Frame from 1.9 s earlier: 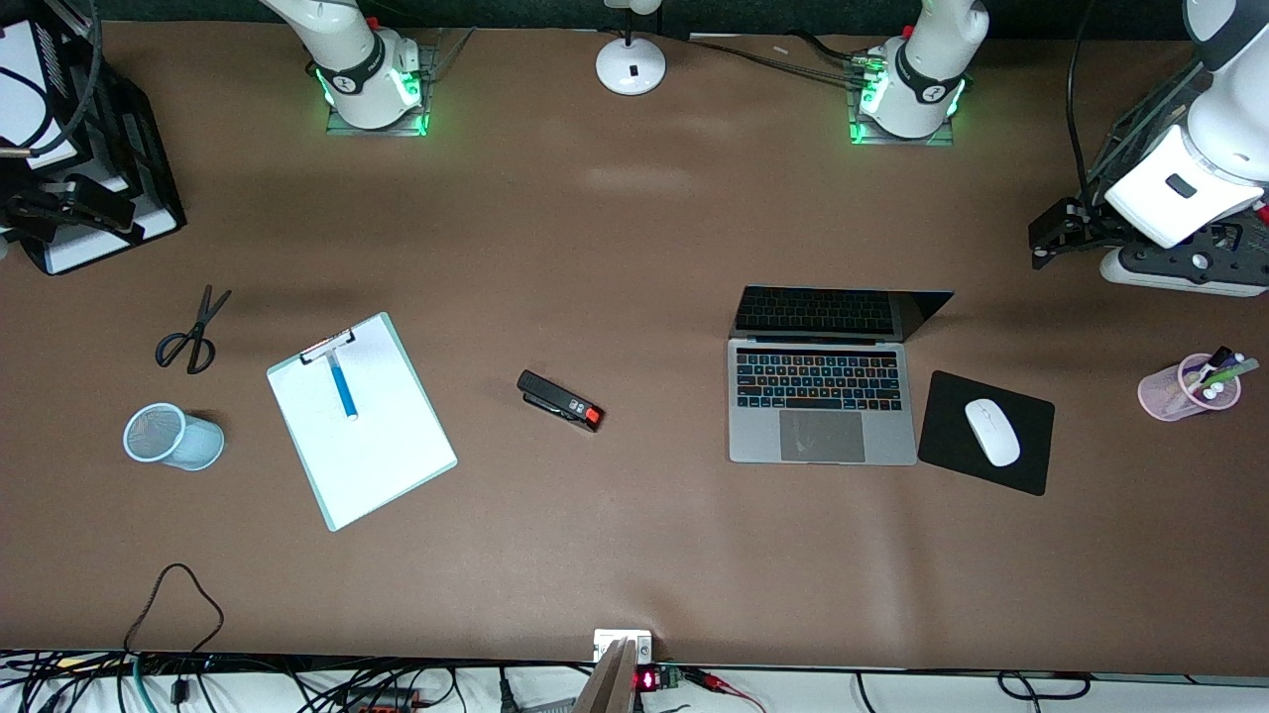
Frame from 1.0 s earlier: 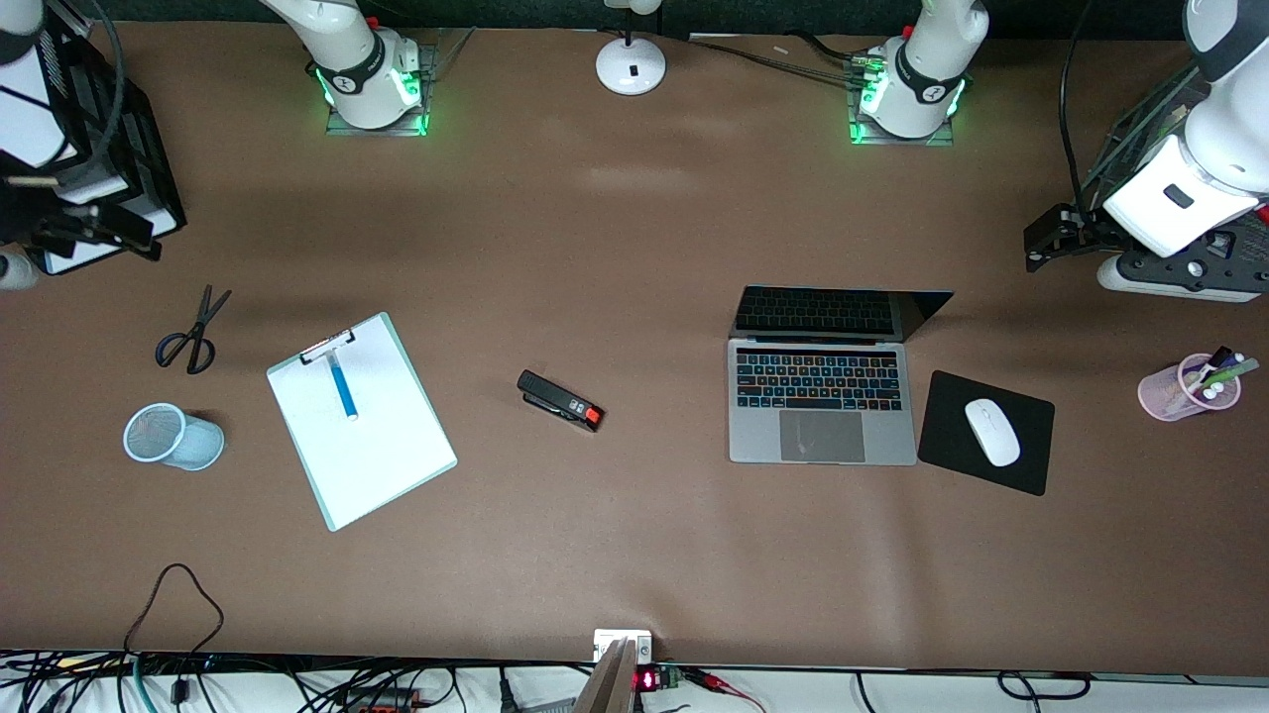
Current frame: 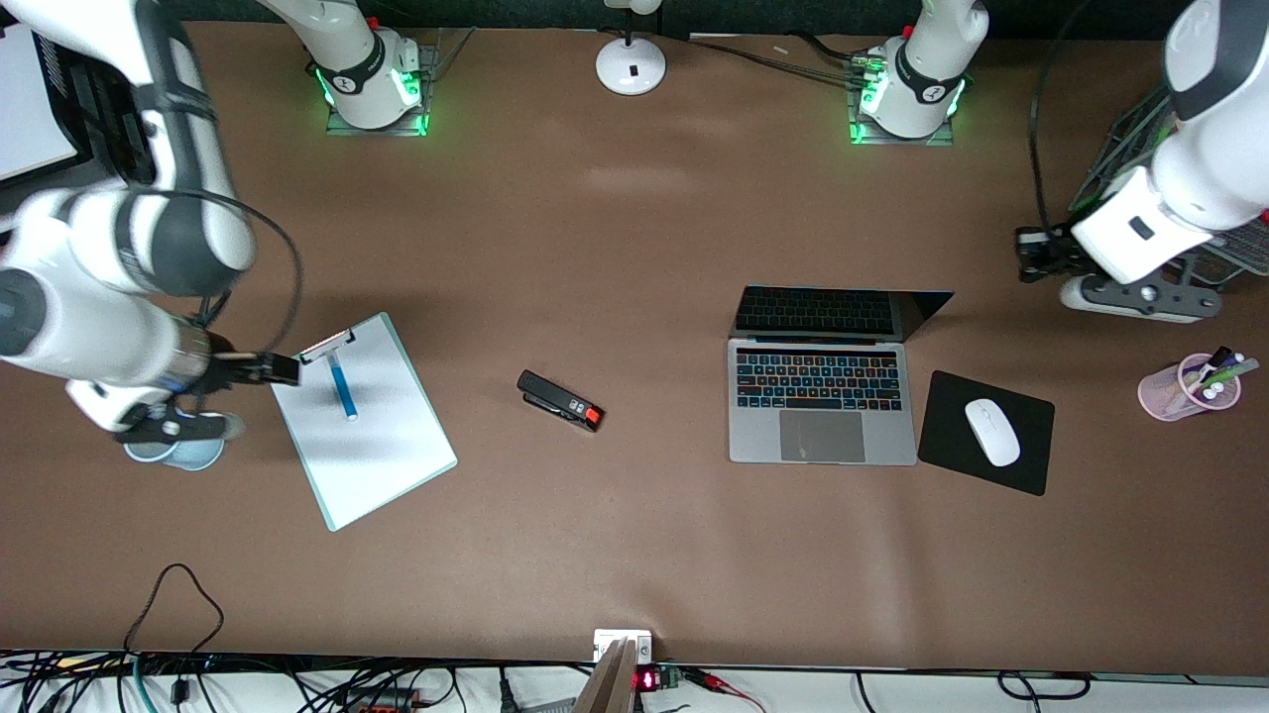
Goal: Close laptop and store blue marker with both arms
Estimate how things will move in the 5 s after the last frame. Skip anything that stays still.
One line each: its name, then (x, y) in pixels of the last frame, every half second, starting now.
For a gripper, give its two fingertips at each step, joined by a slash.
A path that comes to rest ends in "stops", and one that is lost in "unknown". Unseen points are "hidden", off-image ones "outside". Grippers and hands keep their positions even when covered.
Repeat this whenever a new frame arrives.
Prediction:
blue marker: (341, 382) (341, 382) (341, 382) (341, 382) (341, 382) (341, 382) (341, 382) (341, 382) (341, 382) (332, 397) (272, 410)
silver laptop: (825, 374) (825, 374) (825, 374) (825, 374) (825, 375) (825, 383) (823, 394) stops
robot's left gripper: (1020, 276)/(1021, 276) (896, 275)/(896, 275) (837, 270)/(838, 270) (821, 244)/(822, 245) (838, 277)/(839, 277) (844, 312)/(844, 312) (852, 347)/(853, 347) (841, 374)/(841, 374) (834, 396)/(835, 396) (837, 422)/(837, 422) (833, 441)/(834, 441)
robot's right gripper: (231, 383)/(294, 380) (276, 413)/(334, 399) (298, 421)/(345, 403) (312, 424)/(354, 405) (322, 421)/(349, 408) (326, 420)/(353, 408) (331, 417)/(355, 405) (332, 413)/(353, 403) (338, 410)/(348, 405) (331, 421)/(341, 416) (288, 427)/(299, 422)

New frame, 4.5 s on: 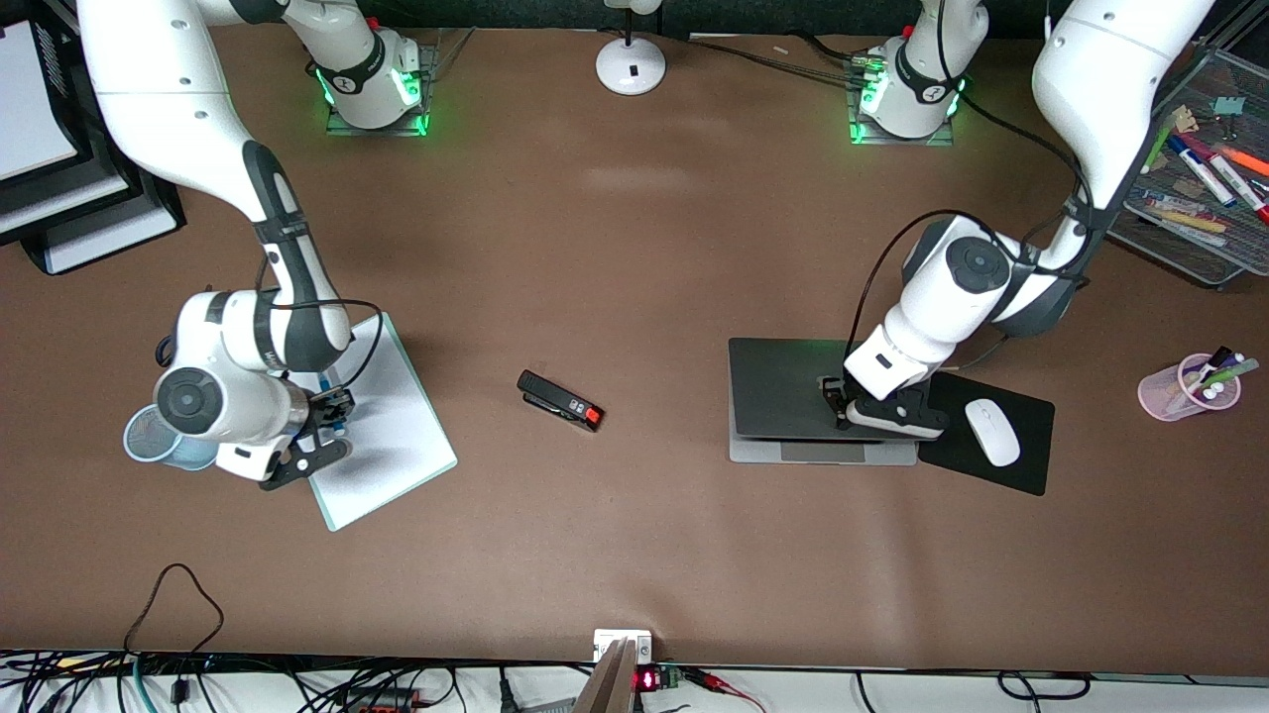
blue marker: (331, 398) (267, 411) (203, 423) (144, 433) (107, 426) (106, 408) (126, 392) (131, 398) (144, 403) (152, 408) (158, 412)
robot's left gripper: (837, 424)/(838, 425) (832, 441)/(833, 441) (830, 442)/(830, 442) (828, 443)/(828, 443) (830, 445)/(830, 445) (847, 448)/(847, 448) (864, 429)/(865, 429) (893, 391)/(905, 393) (896, 365)/(952, 372) (931, 336)/(1003, 343) (974, 302)/(1048, 310)
robot's right gripper: (329, 422)/(339, 418) (284, 428)/(296, 422) (233, 440)/(245, 433) (158, 454)/(170, 443) (116, 443)/(125, 429) (115, 411)/(120, 399) (133, 381)/(136, 370) (132, 388)/(135, 378) (146, 395)/(149, 384) (154, 398)/(156, 388) (159, 402)/(161, 393)

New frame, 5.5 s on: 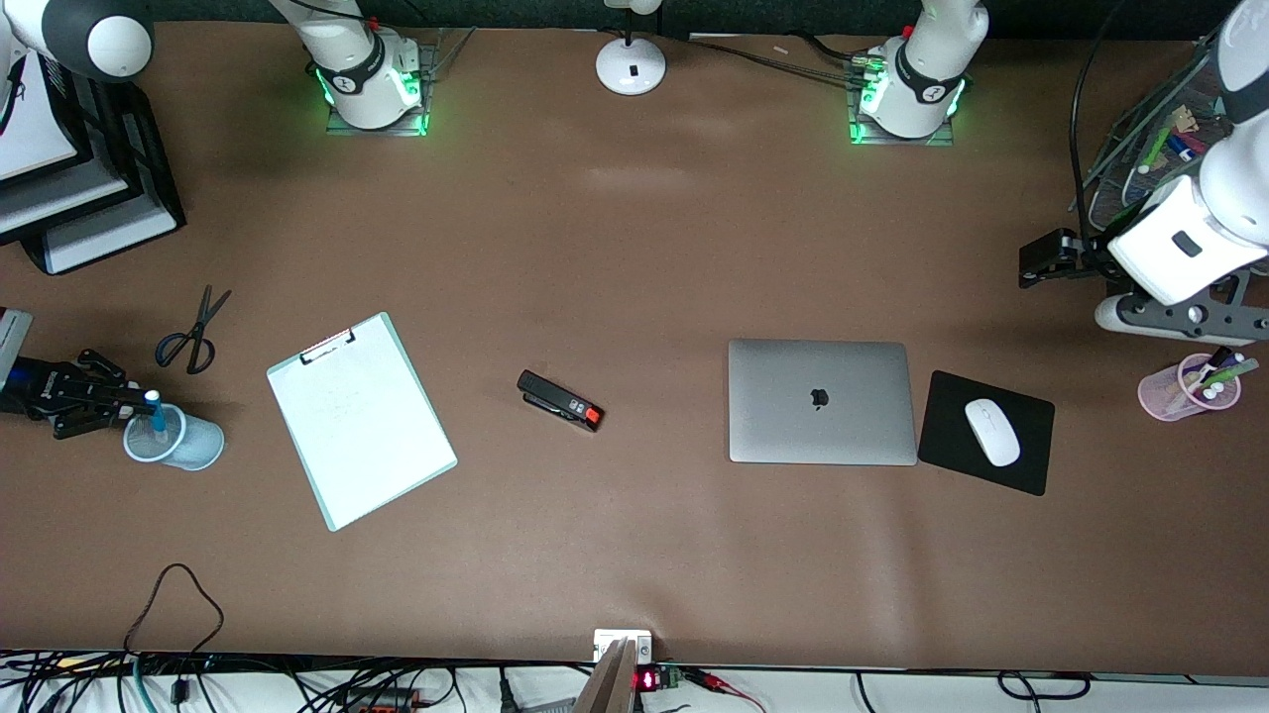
blue marker: (159, 418) (164, 425) (172, 429) (178, 442) stops
robot's left gripper: (1021, 281)/(1102, 291) (1030, 272)/(1112, 279) (1048, 265)/(1130, 269) (1057, 230)/(1140, 234) stops
robot's right gripper: (159, 409)/(162, 400) (165, 415)/(168, 406) (170, 416)/(173, 406) (134, 433)/(149, 387) (83, 419)/(104, 356) (73, 393)/(100, 324) (112, 366)/(150, 308) (132, 331)/(186, 291) (141, 281)/(205, 269) (47, 243)/(127, 246) (48, 249)/(128, 252)

